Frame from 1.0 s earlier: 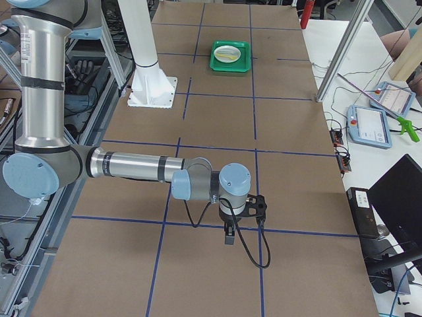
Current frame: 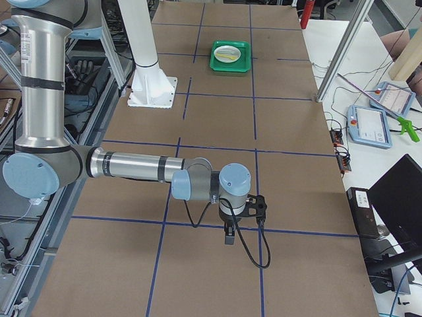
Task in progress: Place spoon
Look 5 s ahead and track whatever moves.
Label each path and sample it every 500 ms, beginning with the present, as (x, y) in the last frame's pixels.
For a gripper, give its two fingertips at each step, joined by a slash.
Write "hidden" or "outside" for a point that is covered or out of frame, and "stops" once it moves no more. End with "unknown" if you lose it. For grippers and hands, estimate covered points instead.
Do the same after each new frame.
yellow spoon: (227, 57) (227, 57) (227, 57) (227, 57) (227, 57) (227, 57) (226, 56) (229, 59) (232, 62) stops
right gripper: outside outside (235, 41)/(235, 39) (230, 55)/(230, 53) (228, 57)/(228, 55) (226, 59)/(226, 57) (226, 58)/(226, 57) (229, 61)/(229, 59) (232, 63)/(232, 62) (233, 65)/(233, 64) outside

